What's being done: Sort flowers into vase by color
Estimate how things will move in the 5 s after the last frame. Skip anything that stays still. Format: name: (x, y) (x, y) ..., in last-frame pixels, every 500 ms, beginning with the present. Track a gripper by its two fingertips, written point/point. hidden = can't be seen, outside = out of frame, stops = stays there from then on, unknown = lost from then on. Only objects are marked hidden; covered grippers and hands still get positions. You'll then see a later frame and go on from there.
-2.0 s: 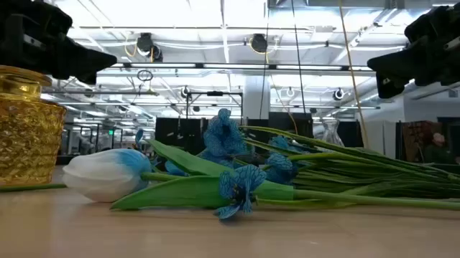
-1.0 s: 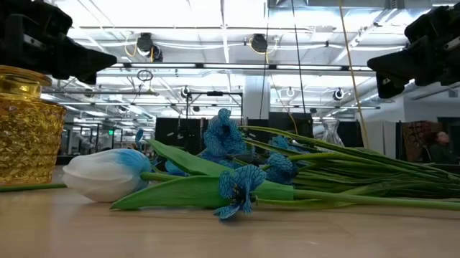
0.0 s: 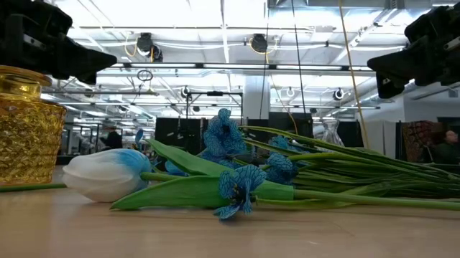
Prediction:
robot's left gripper: (114, 63)/(114, 63) (114, 63)/(114, 63) (114, 63)/(114, 63) (114, 63)/(114, 63) (114, 63)/(114, 63) (114, 63)/(114, 63) (115, 60)/(114, 60) (117, 63)/(117, 63) (116, 32)/(116, 32) outside (163, 48)/(163, 48)

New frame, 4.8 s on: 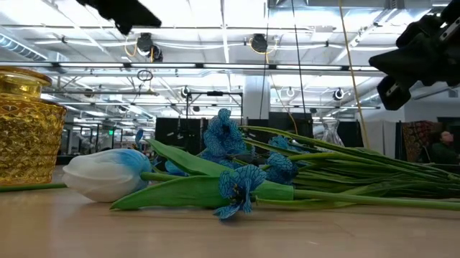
small blue flower bunch: (233, 158) (233, 158) (233, 158) (233, 158) (233, 158) (233, 158) (233, 158) (233, 158) (233, 158) (239, 124) (241, 81)
robot's left gripper: (160, 27)/(160, 26) (166, 52)/(166, 52) (175, 39)/(175, 39) (169, 49)/(169, 49) (159, 100)/(159, 100) (178, 131)/(179, 131) (182, 148)/(188, 149) (180, 156)/(188, 158) (182, 169)/(188, 172) (193, 150)/(194, 150) (214, 100)/(215, 100)
robot's right gripper: (370, 63)/(370, 63) (367, 22)/(367, 22) (331, 0)/(331, 0) (320, 53)/(320, 53) (315, 75)/(315, 75) (306, 72)/(306, 72) (307, 72)/(307, 72) (307, 72)/(307, 72) (306, 70)/(306, 70) (303, 68)/(303, 68) (303, 67)/(303, 67)

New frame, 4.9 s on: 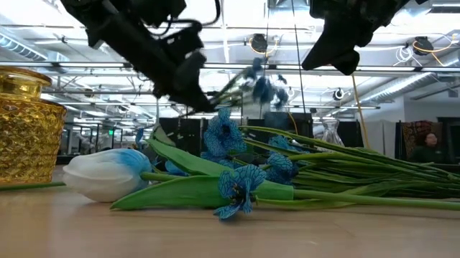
small blue flower bunch: (246, 90) (223, 45) (207, 8) (220, 7) (231, 12) (243, 16) (263, 17) (275, 18) (275, 18) (279, 17) (290, 16)
robot's left gripper: (210, 109)/(211, 109) (225, 48)/(227, 47) outside outside outside outside outside outside outside outside outside
robot's right gripper: (303, 68)/(303, 68) (289, 56)/(289, 56) (235, 13)/(235, 16) outside/(232, 8) outside/(231, 1) outside/(233, 1) (264, 24)/(264, 24) (267, 28)/(267, 28) (268, 30)/(268, 30) (270, 24)/(270, 25) (274, 16)/(274, 16)

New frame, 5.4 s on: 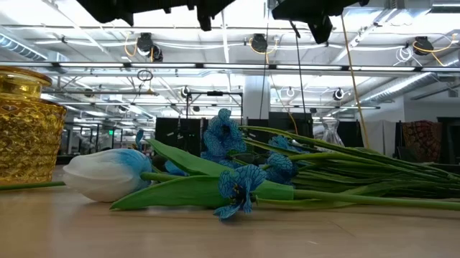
small blue flower bunch: (290, 17) (283, 18) (282, 20) (271, 26) (253, 36) (239, 29) (236, 29) (234, 27) (229, 26) (225, 27) (224, 27)
robot's left gripper: outside outside outside outside (250, 20)/(250, 17) (239, 11)/(238, 8) (238, 15)/(237, 12) (238, 20)/(237, 18) (234, 30)/(234, 29) (231, 42)/(231, 40) (230, 46)/(230, 45)
robot's right gripper: (274, 15)/(274, 16) (268, 17)/(268, 18) (267, 20)/(267, 20) (269, 24)/(271, 34) (282, 47)/(286, 62) (286, 54)/(290, 68) (287, 53)/(290, 68) (294, 61)/(296, 75) (294, 63)/(298, 76) (292, 65)/(295, 77) (276, 51)/(279, 62)

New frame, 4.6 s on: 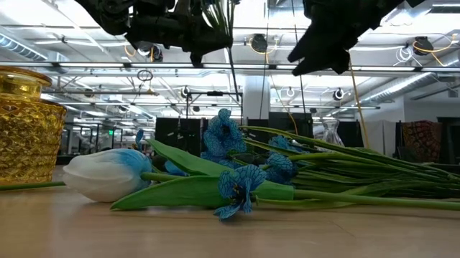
small blue flower bunch: (224, 27) (224, 27) (223, 26) (222, 25) (219, 28) (219, 32) (224, 37) (227, 47) (229, 54) (230, 59) (229, 69)
robot's left gripper: (230, 43)/(230, 41) (229, 49)/(230, 48) (227, 54)/(228, 53) (228, 41)/(229, 40) (223, 51)/(224, 51) (231, 61)/(232, 60) (230, 62)/(231, 61) (234, 76)/(235, 75) (233, 79)/(234, 78) (235, 87)/(235, 86) (232, 92)/(235, 90)
robot's right gripper: (288, 60)/(292, 73) (274, 55)/(277, 63) (272, 70)/(277, 74) (266, 62)/(273, 66) (269, 68)/(274, 72) (268, 68)/(274, 72) (278, 80)/(284, 81) stops

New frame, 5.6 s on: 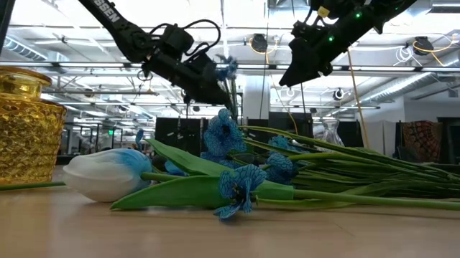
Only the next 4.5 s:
leafy blue flower bunch: (332, 160) (332, 160) (332, 160) (332, 160) (332, 160) (332, 160) (332, 161) (323, 122) (330, 56) (316, 13)
robot's left gripper: (221, 101)/(226, 98) (214, 98)/(218, 95) (211, 97)/(215, 95) (182, 92)/(185, 89) (190, 85)/(190, 81) (199, 75)/(199, 70) (202, 69)/(199, 63) (207, 60)/(205, 52) (201, 64)/(199, 57) (219, 42)/(218, 33)
robot's right gripper: (280, 84)/(287, 85) (280, 84)/(287, 85) (281, 84)/(287, 86) (292, 77)/(294, 89) (385, 74)/(373, 92) (421, 162)/(404, 165) (409, 205)/(396, 200) (381, 174)/(380, 174) (324, 39)/(324, 40) outside

